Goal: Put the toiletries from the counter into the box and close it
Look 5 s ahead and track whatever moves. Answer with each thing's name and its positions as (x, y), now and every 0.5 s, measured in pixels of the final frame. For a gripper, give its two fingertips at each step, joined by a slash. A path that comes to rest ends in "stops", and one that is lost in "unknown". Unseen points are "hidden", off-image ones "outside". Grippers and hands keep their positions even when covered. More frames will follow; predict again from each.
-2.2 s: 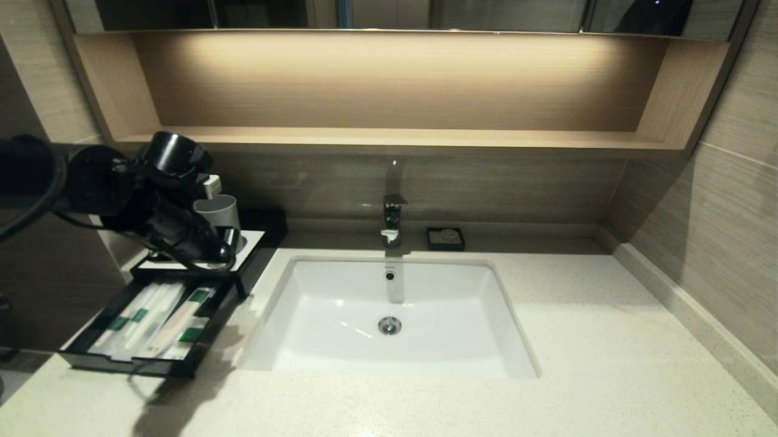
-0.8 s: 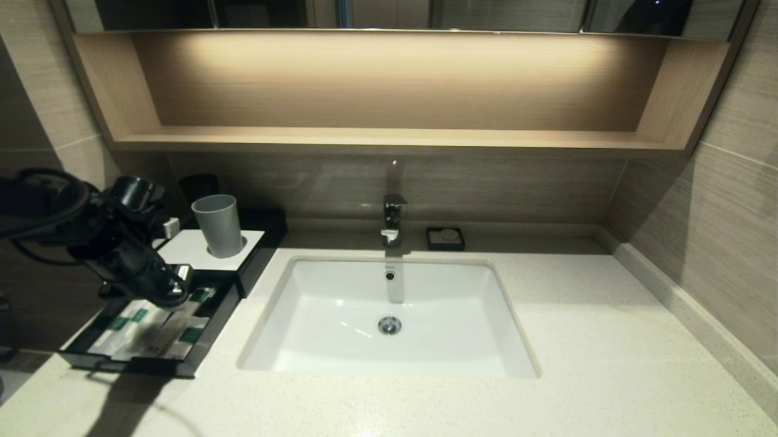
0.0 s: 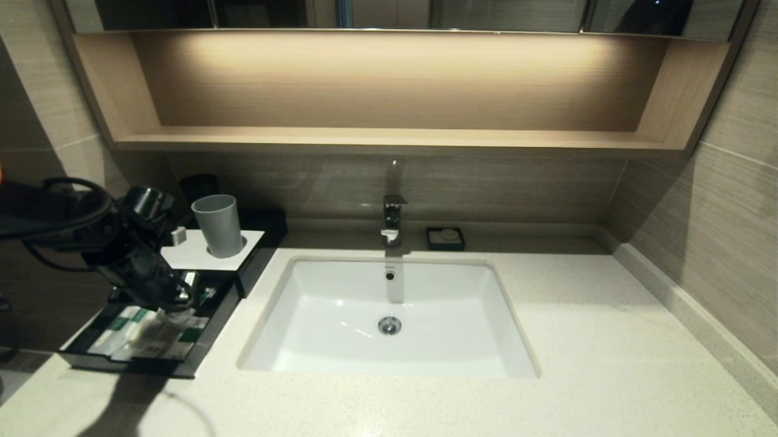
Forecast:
small white plastic packet: (163, 318) (159, 305) (160, 303) (167, 301) (162, 300) (162, 307) (164, 315) stops
robot's left gripper: (156, 308)/(195, 308) (142, 296)/(197, 296) (160, 296)/(183, 295) (179, 293)/(180, 293) (171, 289)/(172, 289) (170, 298)/(171, 298) (171, 305)/(173, 305) (172, 312)/(173, 311) (163, 298)/(164, 298) (155, 312)/(157, 312) (160, 313)/(162, 313)

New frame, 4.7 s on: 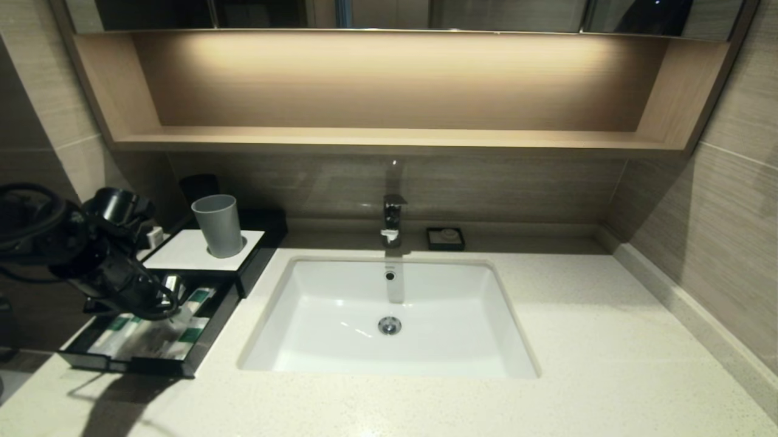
robot's left gripper: (157, 312)/(159, 312) (163, 315)/(165, 315) (165, 322)/(167, 322) (167, 323)/(168, 323) (165, 321)/(167, 321) (143, 307)/(145, 307) (119, 356)/(121, 356) (121, 372)/(123, 372) (127, 383)/(129, 383) (136, 382)/(138, 382) (146, 375)/(147, 375)

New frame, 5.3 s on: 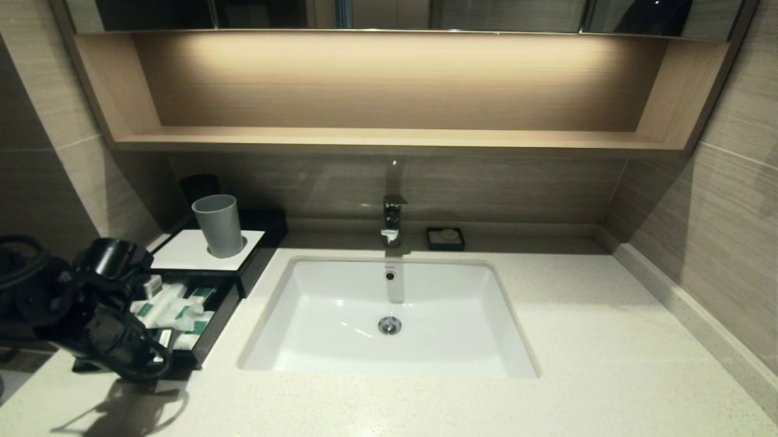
small white plastic packet: (180, 313) (188, 300) (195, 291) (200, 284) (205, 279) hidden hidden hidden hidden hidden hidden
black toiletry box drawer: (162, 316) (172, 303) (179, 295) (186, 287) (192, 280) (197, 275) (200, 271) (203, 268) stops
robot's left gripper: (150, 367)/(152, 367) (162, 348)/(164, 348) (170, 337)/(172, 337) (178, 325)/(179, 325) (184, 310)/(186, 310) (191, 300)/(192, 300) (195, 293)/(196, 293) (197, 284)/(199, 284) (199, 278)/(200, 278) (200, 275)/(202, 275) (200, 269)/(201, 269)

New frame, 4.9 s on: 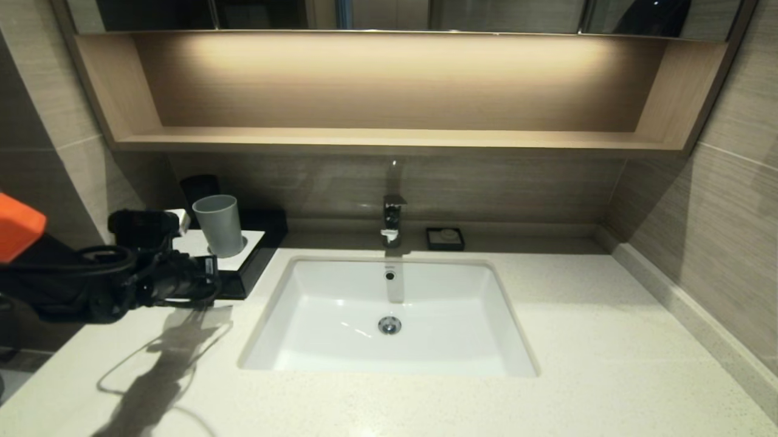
robot's left gripper: (201, 267)/(202, 267) (189, 261)/(190, 261) (181, 239)/(183, 239) (189, 230)/(191, 230) (180, 245)/(183, 245) (165, 252)/(202, 250) (162, 259)/(212, 256) (171, 261)/(224, 257) (183, 259)/(237, 256) (188, 262)/(241, 259) (191, 255)/(243, 252)

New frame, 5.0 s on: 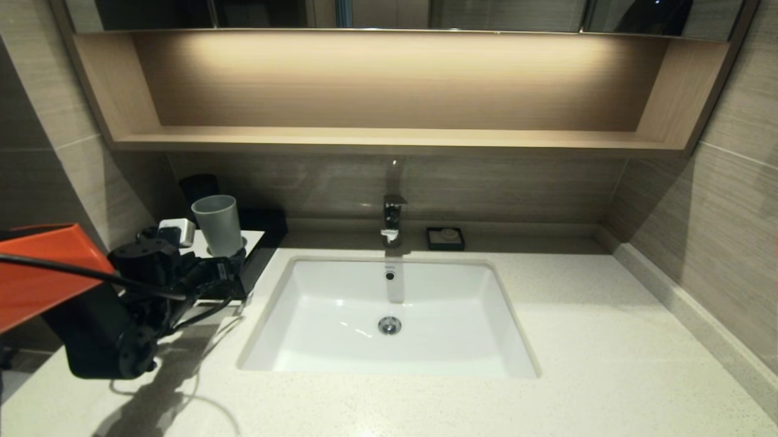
grey cup: (219, 225) (219, 225) (219, 225) (219, 225) (219, 224) (220, 221) (217, 214) (217, 205) (220, 199) stops
robot's left gripper: (191, 255)/(243, 252) (195, 252)/(245, 249) (198, 246)/(248, 243) (199, 242)/(249, 239) (208, 240)/(242, 238) (211, 238)/(241, 237) (208, 228)/(237, 227) (208, 218)/(238, 216) (211, 213)/(239, 211) stops

